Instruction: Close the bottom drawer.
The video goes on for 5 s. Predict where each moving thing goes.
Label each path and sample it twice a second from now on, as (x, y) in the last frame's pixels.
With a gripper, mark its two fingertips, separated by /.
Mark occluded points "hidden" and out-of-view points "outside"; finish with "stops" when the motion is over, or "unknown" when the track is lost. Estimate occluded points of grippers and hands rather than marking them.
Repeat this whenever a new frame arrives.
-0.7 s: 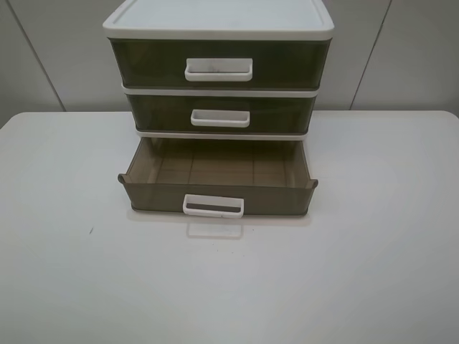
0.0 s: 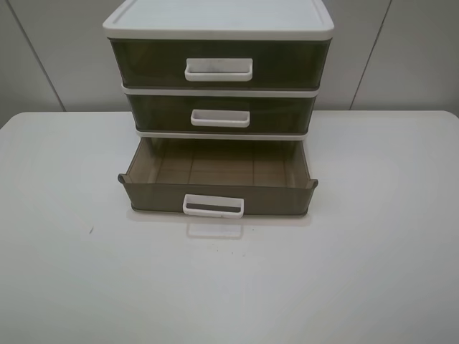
black robot gripper: outside outside outside (341, 115)/(343, 110) (289, 146)/(291, 141) (239, 182)/(241, 177) (233, 191)/(236, 186) (229, 195)/(232, 191) (211, 196)/(216, 192) (210, 190)/(214, 186) (212, 183)/(216, 179)

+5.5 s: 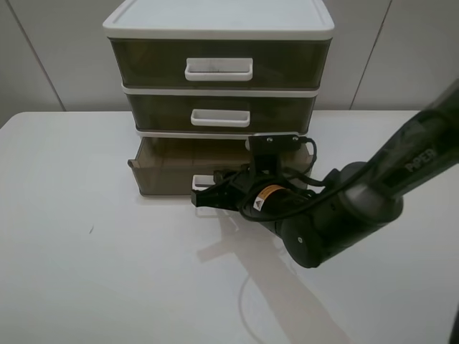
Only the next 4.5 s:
translucent olive drawer with white handle: (222, 161) (222, 155) (222, 150) (222, 144) stops
black robot gripper: (214, 176)/(218, 173) (214, 165)/(218, 163) (214, 156)/(218, 154) (212, 150)/(217, 148) (224, 161)/(228, 158) (237, 176)/(241, 172) outside outside outside outside

